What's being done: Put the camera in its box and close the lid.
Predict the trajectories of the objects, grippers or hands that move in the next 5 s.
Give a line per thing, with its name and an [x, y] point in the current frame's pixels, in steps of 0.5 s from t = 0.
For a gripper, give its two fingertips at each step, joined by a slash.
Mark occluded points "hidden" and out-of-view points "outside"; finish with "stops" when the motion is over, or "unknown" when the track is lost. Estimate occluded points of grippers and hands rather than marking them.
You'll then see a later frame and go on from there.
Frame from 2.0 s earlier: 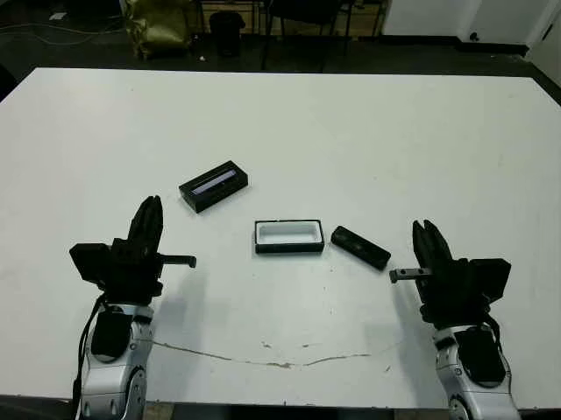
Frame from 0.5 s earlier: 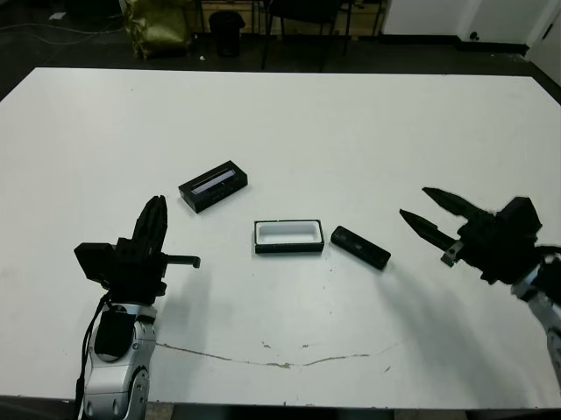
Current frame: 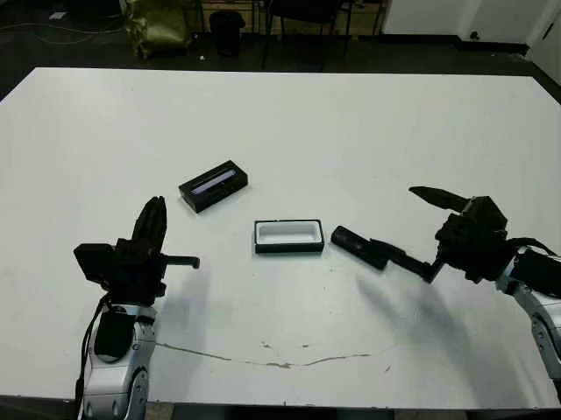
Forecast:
small black pocket camera: [360, 248] [360, 248] [360, 248] [360, 248] [360, 248] [360, 248] [359, 243] [349, 225] [340, 207] [330, 188] [316, 200]
right gripper: [369, 240]/[408, 189] [358, 260]/[392, 209] [359, 264]/[389, 209] [359, 266]/[384, 218] [358, 269]/[379, 227] [358, 258]/[367, 240] [356, 255]/[366, 234] [348, 236]/[355, 216] [340, 217]/[344, 197] [331, 198]/[334, 178] [318, 211]/[318, 189]

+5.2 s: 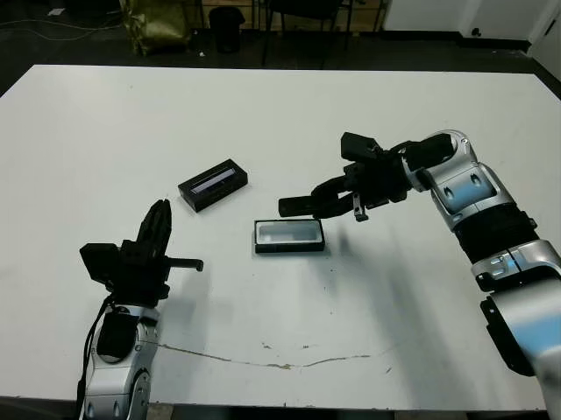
small black pocket camera: [310, 205] [308, 217] [304, 220] [296, 225] [291, 228] [288, 229] [287, 230] [287, 227] [288, 225] [288, 230] [287, 231]
right gripper: [313, 216]/[311, 193] [311, 228]/[309, 206] [307, 230]/[305, 208] [301, 234]/[298, 212] [297, 237]/[293, 216] [295, 239]/[290, 218] [293, 240]/[289, 219] [293, 237]/[289, 217] [293, 235]/[289, 214] [294, 238]/[289, 218] [293, 240]/[289, 219]

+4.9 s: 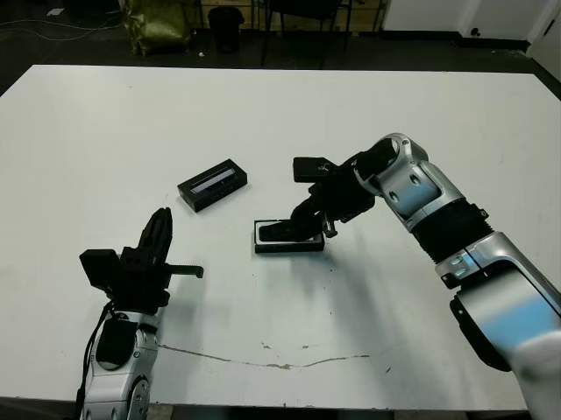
left gripper: [162, 208]/[169, 207] [162, 210]/[169, 209] [162, 211]/[169, 210] [162, 211]/[169, 210] [162, 211]/[169, 210] [162, 211]/[169, 210] [162, 211]/[169, 210] [163, 208]/[170, 207] [163, 205]/[170, 204] [164, 202]/[171, 201] [169, 184]/[183, 193]
right gripper: [294, 240]/[289, 219] [292, 241]/[287, 219] [291, 241]/[286, 219] [291, 240]/[286, 219] [290, 241]/[284, 217] [288, 246]/[280, 205] [294, 239]/[281, 186] [326, 232]/[319, 191] [366, 225]/[367, 202] [405, 218]/[414, 213] [412, 216]/[423, 215]

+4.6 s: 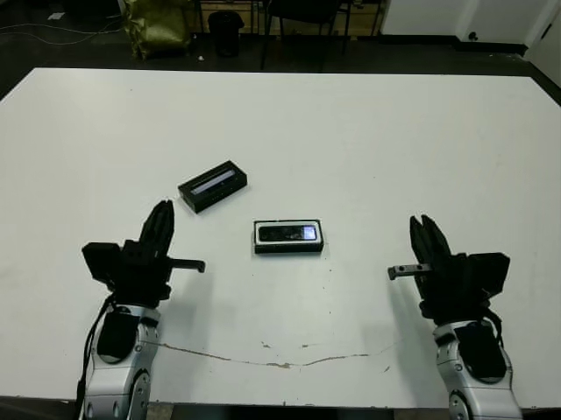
left gripper: [164, 201]/[171, 200] [170, 180]/[187, 191] [176, 159]/[202, 182] [180, 144]/[215, 175] [177, 155]/[216, 177] [181, 162]/[220, 182] [180, 164]/[217, 183] [181, 167]/[216, 185] [186, 171]/[219, 193] [186, 172]/[220, 196] [185, 172]/[220, 198]
right gripper: [413, 216]/[423, 215] [412, 216]/[422, 215] [411, 215]/[422, 214] [410, 215]/[420, 215] [408, 220]/[417, 220] [407, 222]/[416, 220] [406, 222]/[416, 220] [405, 223]/[415, 222] stops

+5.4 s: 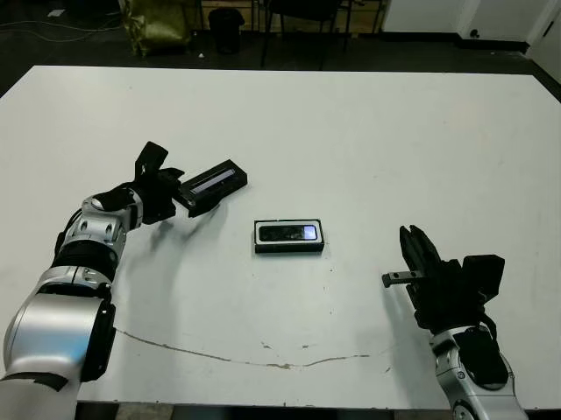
black box lid: [213, 186] [215, 186] [218, 186] [228, 172] [248, 160] [264, 185] [277, 205] [279, 209] [282, 214] [287, 213] [292, 212]
left gripper: [185, 172]/[220, 199] [193, 178]/[223, 201] [201, 183]/[224, 203] [209, 169]/[232, 192] [225, 156]/[245, 184] [241, 173]/[254, 208] [254, 187]/[262, 227] [255, 193]/[264, 231] [258, 198]/[266, 234] [263, 196]/[269, 232] [269, 193]/[272, 231]

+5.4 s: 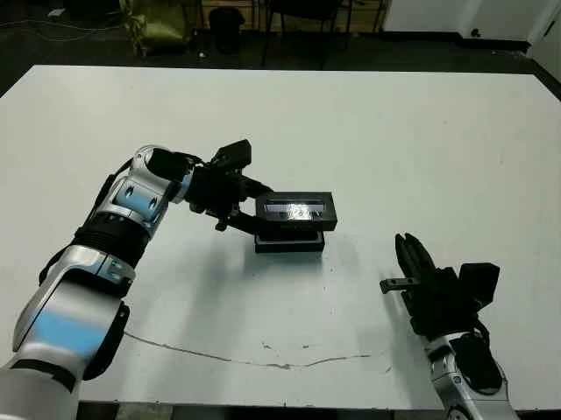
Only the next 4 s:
black box lid: [296, 212] [294, 217] [291, 219] [287, 221] [283, 224] [281, 224] [282, 225] stops
left gripper: [273, 192]/[274, 229] [273, 196]/[273, 235] [271, 197]/[272, 237] [267, 199]/[269, 238] [262, 203]/[266, 241] [260, 204]/[264, 242] [261, 206]/[266, 243] stops

